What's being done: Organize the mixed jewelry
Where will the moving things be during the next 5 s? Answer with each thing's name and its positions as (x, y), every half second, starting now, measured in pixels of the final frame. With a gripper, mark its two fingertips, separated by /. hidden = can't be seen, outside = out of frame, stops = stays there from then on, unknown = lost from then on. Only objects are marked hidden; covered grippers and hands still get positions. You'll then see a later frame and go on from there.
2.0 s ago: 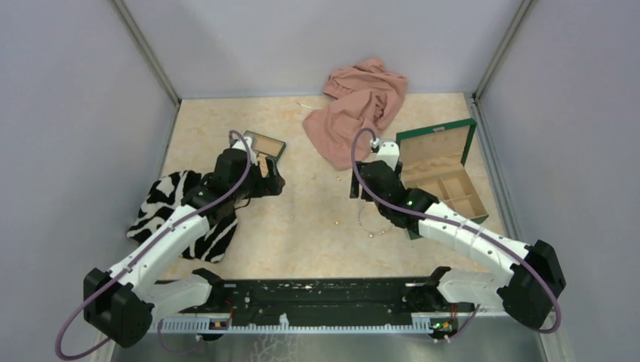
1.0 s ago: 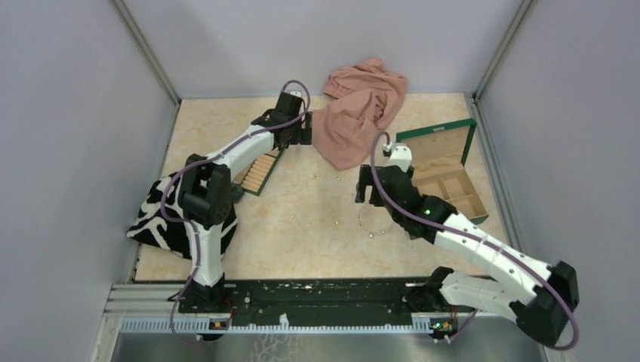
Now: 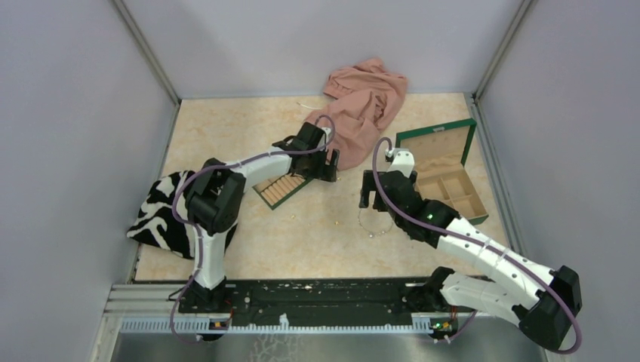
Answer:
tiny stud earring: (293, 217) (293, 217) hidden hidden hidden hidden hidden hidden hidden (317, 205) (321, 205)
robot's left gripper: (314, 175)/(335, 179) (316, 175)/(340, 182) (285, 208)/(310, 209) (288, 218)/(299, 219) (288, 213)/(295, 214) (289, 215)/(293, 215) (291, 215)/(291, 215) (297, 215)/(297, 215) (308, 203)/(308, 203) (317, 203)/(317, 203) (321, 202)/(321, 202)
robot's right gripper: (362, 191)/(390, 191) (363, 190)/(391, 190) (358, 191)/(385, 189) (356, 191)/(382, 189) (354, 193)/(380, 190) (354, 193)/(380, 190) (355, 193)/(380, 190) (357, 194)/(383, 191) (363, 193)/(390, 191) (347, 197)/(369, 194) (344, 196)/(364, 194)

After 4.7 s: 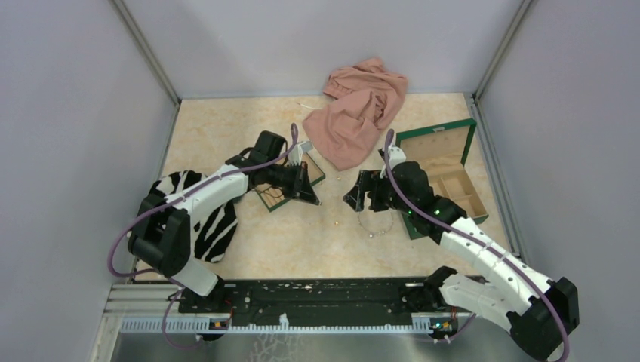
tiny stud earring: (319, 204) (323, 207) (324, 208) (323, 207) (321, 208) (321, 206) (328, 188) hidden hidden hidden hidden
robot's left gripper: (319, 203)/(319, 203) (323, 202)/(323, 202) (325, 206)/(325, 206) (322, 207)/(322, 207) (323, 199)/(323, 199) (320, 205)/(320, 205) (329, 185)/(329, 185) (330, 172)/(330, 172) (297, 176)/(297, 176) (268, 161)/(268, 161) (258, 174)/(258, 174)
robot's right gripper: (345, 197)/(367, 194) (342, 199)/(358, 197) (334, 206)/(345, 202) (333, 214)/(340, 207) (338, 207)/(349, 196) (361, 183)/(381, 174) (367, 182)/(389, 175) (366, 183)/(387, 176) (363, 187)/(384, 181) (361, 189)/(381, 184) (360, 191)/(381, 187)

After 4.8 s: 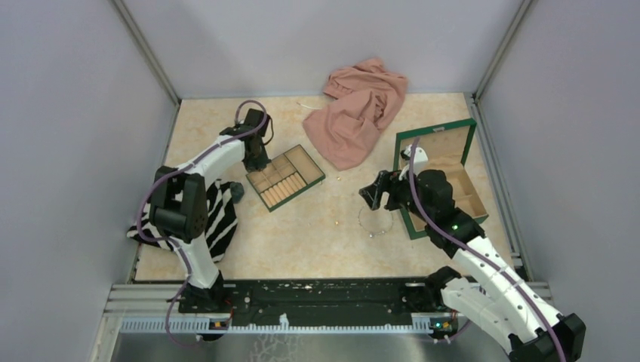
robot's left gripper: (260, 169)/(260, 169) (255, 179)/(255, 179) (255, 176)/(255, 176) (252, 177)/(258, 175) (281, 160)/(290, 160) (329, 209)/(340, 213) (335, 220)/(340, 223) (336, 221)/(337, 222) stops
robot's right gripper: (361, 190)/(382, 185) (359, 191)/(380, 187) (357, 192)/(377, 188) (353, 196)/(372, 191) (364, 193)/(386, 189) (383, 189)/(411, 193) (377, 187)/(403, 191) stops

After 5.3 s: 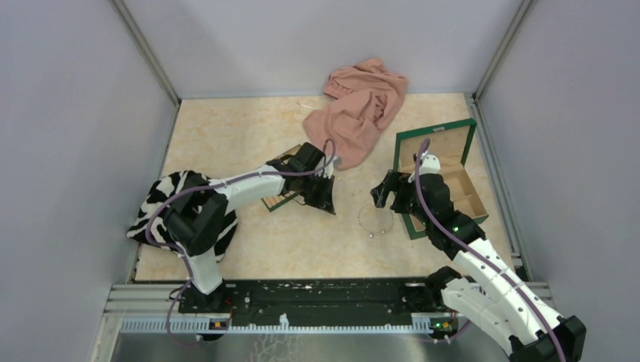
small gold earring: hidden (327, 195) (327, 197) (325, 198) (324, 198) (326, 192) (330, 188) (330, 180) (328, 174) hidden hidden
robot's left gripper: (333, 212)/(333, 212) (327, 193)/(327, 193) (325, 193)/(325, 193) (326, 184)/(326, 184) (324, 194)/(324, 194) (326, 189)/(326, 189) (330, 187)/(330, 187) (333, 177)/(333, 177) (325, 172)/(325, 172) (314, 175)/(314, 175) (259, 170)/(259, 170)

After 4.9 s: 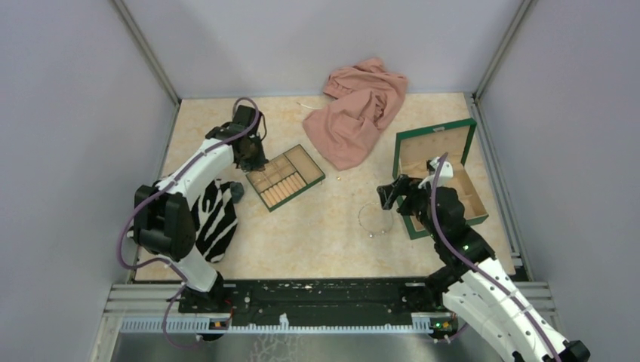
robot's left gripper: (262, 169)/(262, 169) (255, 174)/(255, 174) (251, 176)/(253, 175) (251, 171)/(257, 169) (314, 172)/(322, 172) (338, 176)/(345, 178) (337, 176)/(345, 178) (338, 178)/(340, 179) (340, 180)/(340, 180) (348, 186)/(348, 186) (329, 173)/(329, 173)

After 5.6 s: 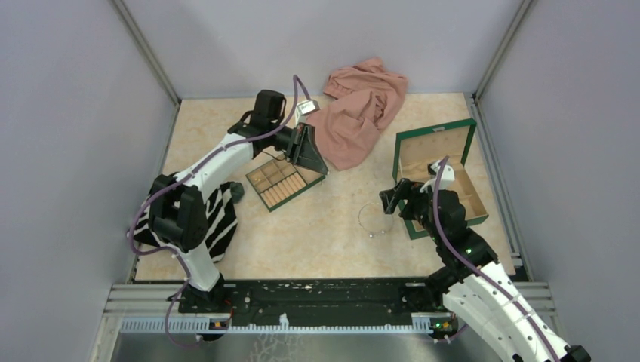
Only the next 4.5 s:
small gold earring: (327, 174) (325, 176) (324, 158) hidden hidden hidden hidden hidden hidden hidden
robot's left gripper: (327, 172)/(327, 172) (325, 173)/(325, 173) (329, 158)/(329, 158) (291, 161)/(291, 161) (282, 162)/(282, 162) (279, 158)/(283, 157) (301, 159)/(311, 160) (314, 193)/(323, 193) (318, 186)/(327, 186) (319, 183)/(324, 183)

